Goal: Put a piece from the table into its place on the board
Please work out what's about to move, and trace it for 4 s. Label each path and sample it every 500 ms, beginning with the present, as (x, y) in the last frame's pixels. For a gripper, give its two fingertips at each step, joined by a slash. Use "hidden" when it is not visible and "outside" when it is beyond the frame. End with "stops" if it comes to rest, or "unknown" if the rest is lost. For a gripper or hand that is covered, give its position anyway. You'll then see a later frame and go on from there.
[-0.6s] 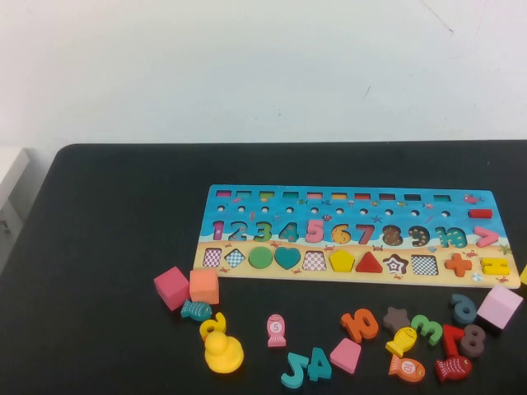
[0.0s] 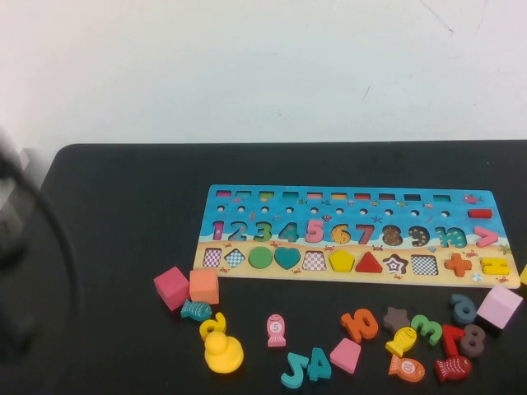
robot's left gripper: (23, 227)/(23, 227) outside outside outside outside outside outside stops

